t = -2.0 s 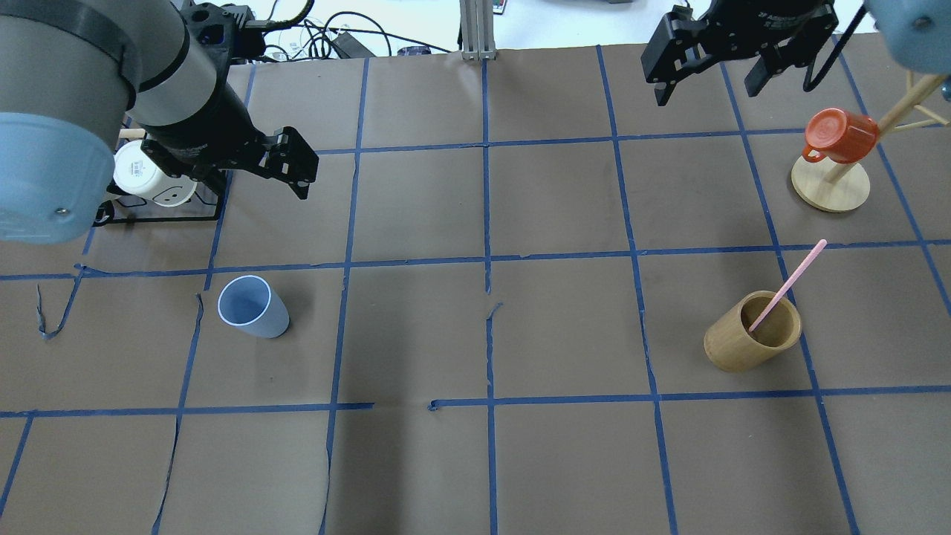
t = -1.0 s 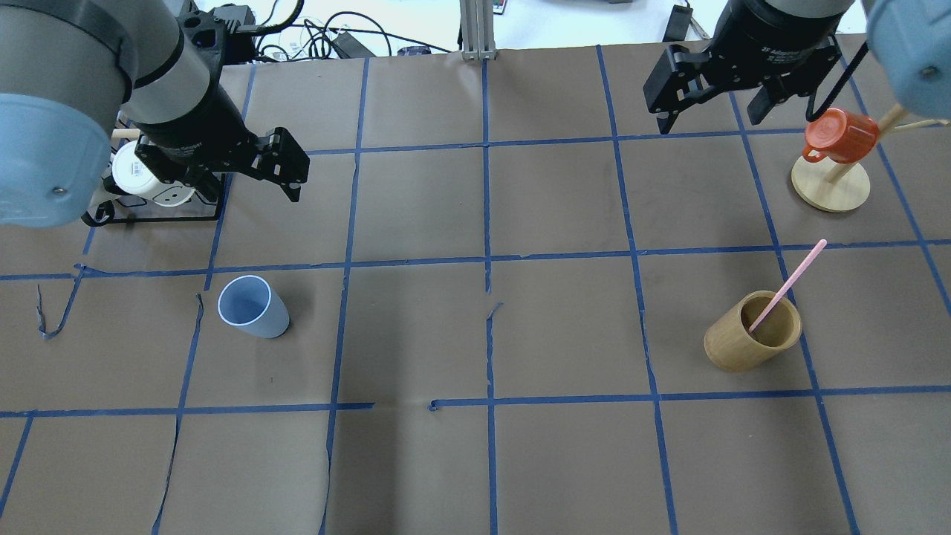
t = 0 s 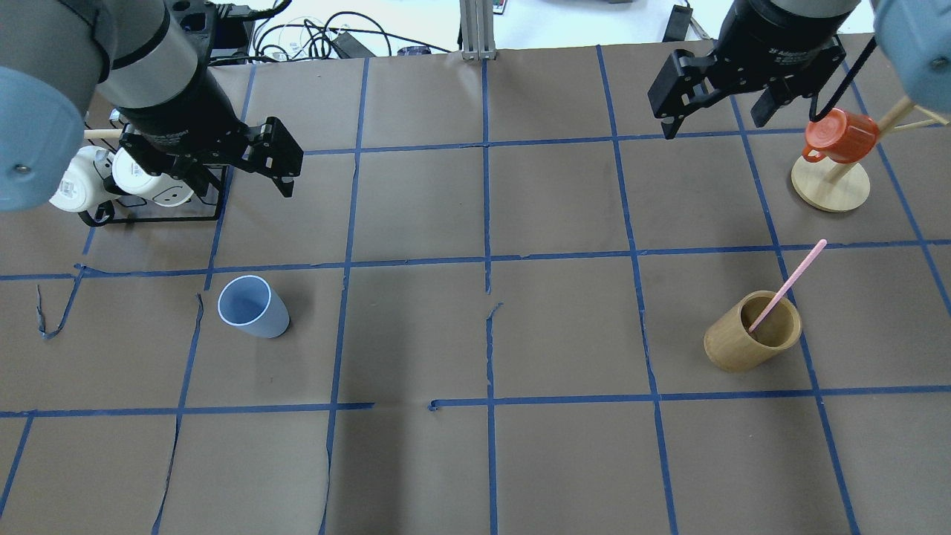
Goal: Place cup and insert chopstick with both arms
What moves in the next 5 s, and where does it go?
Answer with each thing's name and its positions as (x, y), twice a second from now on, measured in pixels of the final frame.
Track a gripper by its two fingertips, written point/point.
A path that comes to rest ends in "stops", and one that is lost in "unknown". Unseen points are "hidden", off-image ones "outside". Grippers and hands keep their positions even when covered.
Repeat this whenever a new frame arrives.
light blue cup: (254, 306) (254, 306) (254, 306) (254, 306) (254, 306) (254, 305) (256, 294) (340, 263) (430, 257) (456, 256) (481, 255)
robot's left gripper: (208, 190)/(286, 189) (212, 228)/(287, 227) (221, 292)/(285, 292) (233, 295)/(293, 296) (251, 301)/(298, 302) (266, 307)/(293, 309) (274, 286)/(277, 286) (353, 239)/(356, 239) (471, 253)/(473, 252) (500, 247)/(503, 246) (498, 246)/(513, 240)
robot's right gripper: (669, 131)/(752, 120) (673, 130)/(756, 121) (700, 155)/(779, 151) (755, 174)/(836, 163) (785, 192)/(861, 196) (779, 210)/(848, 231) (775, 226)/(843, 247) (778, 247)/(840, 266) (786, 261)/(825, 272) (800, 262)/(819, 268) (808, 261)/(826, 267)

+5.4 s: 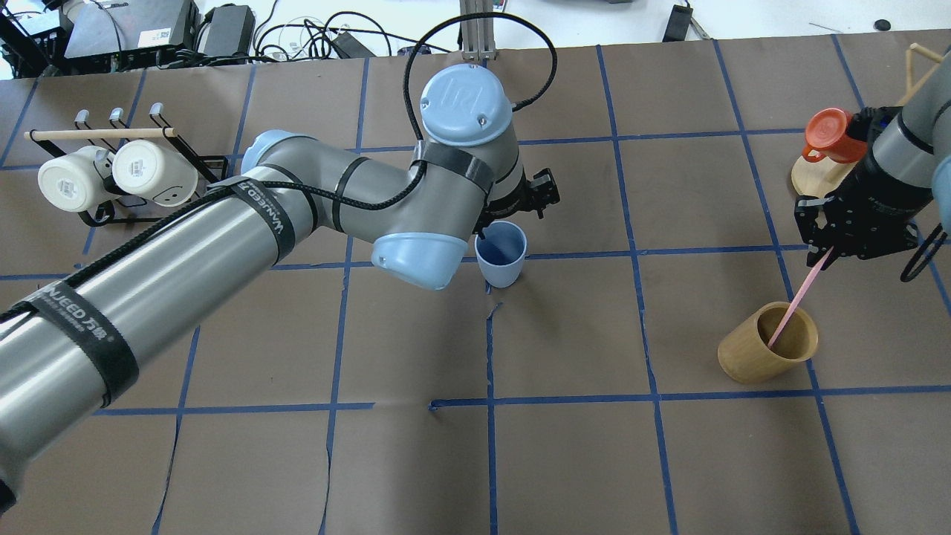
pink chopstick: (794, 306) (799, 294) (810, 255) (719, 195) (599, 146) (516, 145) (511, 187) (505, 213) (498, 223) stops
robot's left gripper: (480, 230)/(530, 211) (378, 183)/(440, 169) (250, 200)/(327, 193) (222, 198)/(303, 192) (212, 167)/(294, 159) (207, 163)/(289, 155) stops
robot's right gripper: (812, 260)/(821, 263) (820, 248)/(827, 251) (838, 204)/(846, 206) (785, 136)/(794, 137) (593, 90)/(601, 92) (519, 102)/(526, 103) (511, 145)/(518, 147) (507, 171)/(514, 172) (502, 179)/(509, 180) (504, 189)/(512, 191) (493, 150)/(530, 154)

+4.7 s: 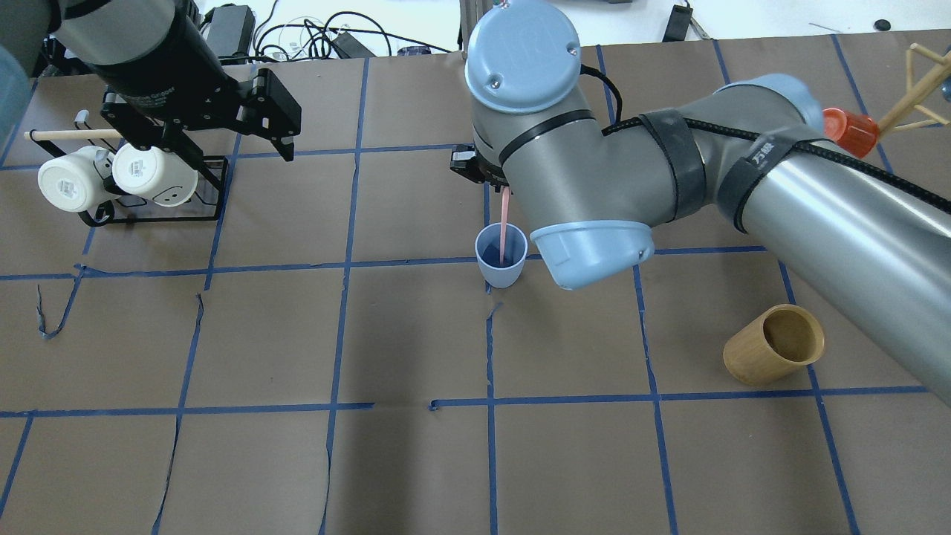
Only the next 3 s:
robot's right gripper: (503, 183)/(515, 185) (492, 133)/(536, 136) (546, 101)/(625, 105) (621, 103)/(700, 92) (637, 125)/(715, 112) (654, 134)/(737, 120) (662, 137)/(749, 129)

